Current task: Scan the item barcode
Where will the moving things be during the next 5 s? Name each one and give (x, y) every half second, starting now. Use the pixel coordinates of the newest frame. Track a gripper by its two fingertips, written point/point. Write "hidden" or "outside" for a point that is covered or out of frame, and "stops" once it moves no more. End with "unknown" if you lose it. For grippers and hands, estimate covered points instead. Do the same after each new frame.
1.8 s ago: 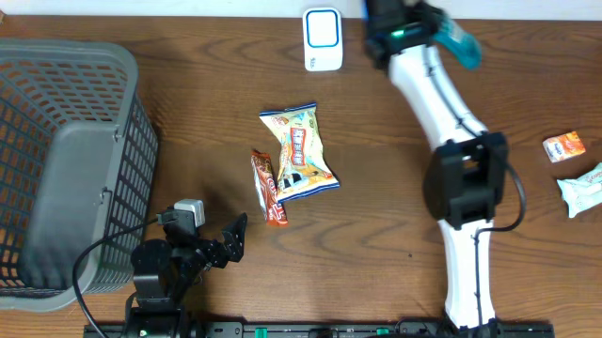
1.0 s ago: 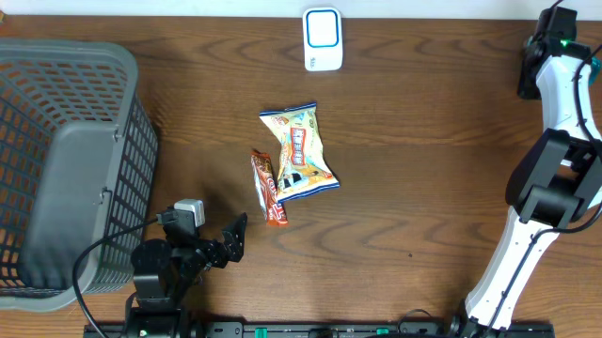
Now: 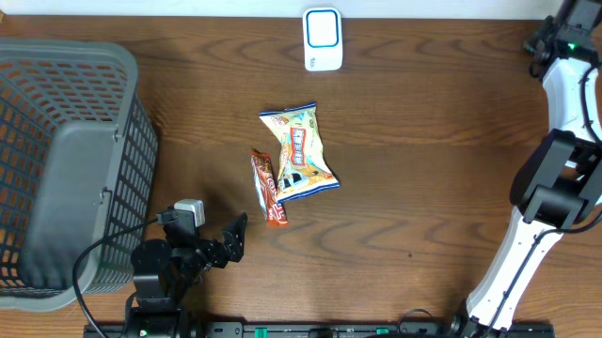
teal mouthwash bottle: (568, 60) (568, 60) (568, 63) (567, 69) (552, 115) stops
yellow snack bag: (299, 152) (299, 152) (299, 152) (299, 152) (299, 152) (299, 152) (299, 152) (299, 152) (299, 152) (312, 153) (322, 126)
small orange box: hidden hidden hidden (563, 146) (561, 157) stops
robot's right gripper: (567, 32)/(567, 32) (567, 38)/(567, 38) (599, 57)/(599, 57) outside (600, 150)/(600, 150) (579, 123)/(579, 123) (452, 63)/(491, 87) (282, 103)/(326, 98) (276, 149)/(302, 139) (313, 155)/(314, 155) (314, 131)/(316, 131)

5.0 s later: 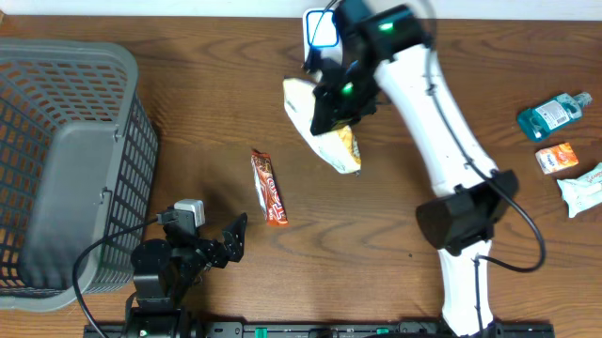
yellow snack bag: (322, 126) (339, 200) (354, 268) (358, 270) (361, 261) (369, 254) (379, 241) (380, 215) (369, 159) (368, 89) (356, 34)
robot's right gripper: (314, 131)/(316, 131) (299, 184)/(300, 184) (349, 281)/(349, 280) (351, 274)/(351, 273) (352, 263)/(352, 262) (351, 258)/(351, 257) (367, 228)/(369, 228) (378, 206)/(380, 205) (368, 166)/(370, 165) (367, 102)/(369, 101) (349, 40)/(350, 39)

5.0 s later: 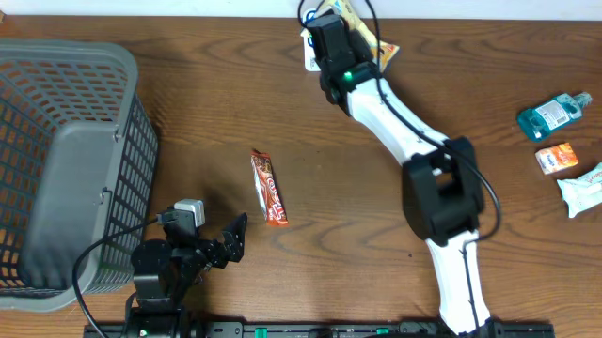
yellow snack bag: (356, 34) (373, 41) (449, 73) (503, 102) (511, 122) (500, 121) stops
red candy bar: (268, 188) (268, 188) (268, 188) (268, 188) (268, 188) (268, 188) (268, 188) (268, 188) (272, 187) (286, 193) (291, 195)
robot's right gripper: (349, 40)/(350, 39) (366, 36)/(367, 35) (446, 50)/(448, 49) (505, 107)/(507, 107) (506, 110)/(552, 122) (366, 93)/(412, 104) (272, 165)/(315, 157) (250, 179)/(289, 165) (264, 200)/(283, 192) (279, 203)/(279, 203) (286, 202)/(286, 202)

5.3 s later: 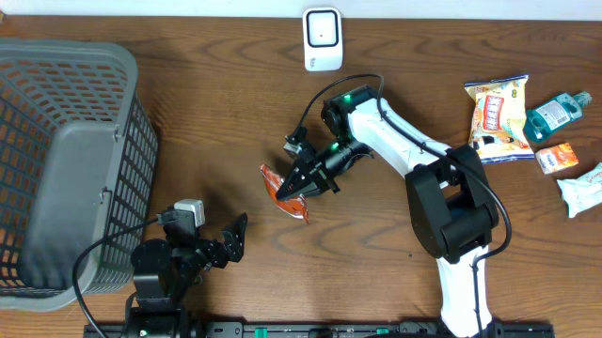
red candy bar: (285, 193) (292, 198) (299, 196) (340, 149) (362, 180) (361, 190) (360, 184) hidden hidden (312, 193) (290, 189)
robot's right gripper: (279, 198)/(279, 198) (284, 201)/(284, 201) (290, 192)/(290, 192) (332, 145)/(332, 145) (368, 175)/(368, 175) (344, 174)/(383, 176) (331, 180)/(372, 172) (367, 183)/(376, 180) (378, 182)/(378, 182) (298, 192)/(298, 192) (282, 178)/(282, 178)

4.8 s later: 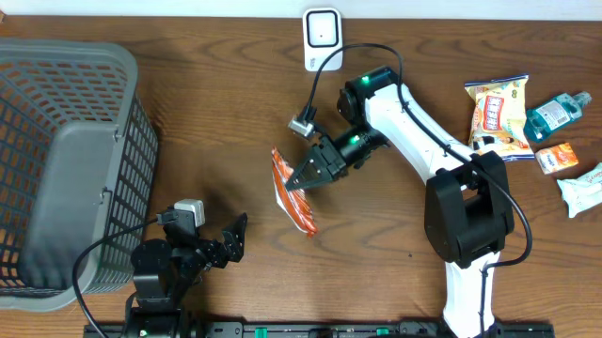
red candy bar: (293, 192) (285, 184) (299, 171) (313, 148) (317, 129) (313, 132) (313, 132) (306, 141) (309, 125) (315, 108) (314, 106)
robot's right gripper: (287, 186)/(287, 186) (281, 175)/(281, 175) (294, 173)/(294, 173) (313, 140)/(313, 140) (303, 92)/(304, 92) (294, 138)/(306, 121) (302, 139)/(312, 122) (312, 142)/(312, 142) (306, 104)/(306, 104) (306, 104)/(306, 104) (304, 97)/(304, 97)

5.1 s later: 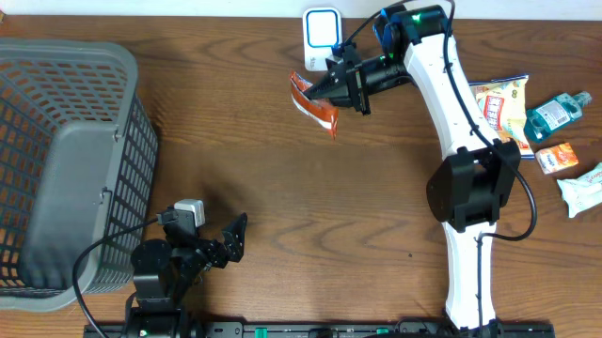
red candy bar: (314, 105) (317, 109) (306, 142) (302, 170) (328, 178) (347, 178) (355, 166) (352, 158) (328, 143) (306, 120) (304, 73)
robot's right gripper: (305, 99)/(305, 99) (309, 106)/(309, 106) (298, 158)/(298, 158) (284, 172)/(284, 172) (315, 197)/(315, 197) (344, 156)/(344, 156) (346, 152)/(346, 152) (361, 149)/(361, 149) (321, 137)/(321, 137) (299, 120)/(299, 120) (298, 65)/(298, 65)

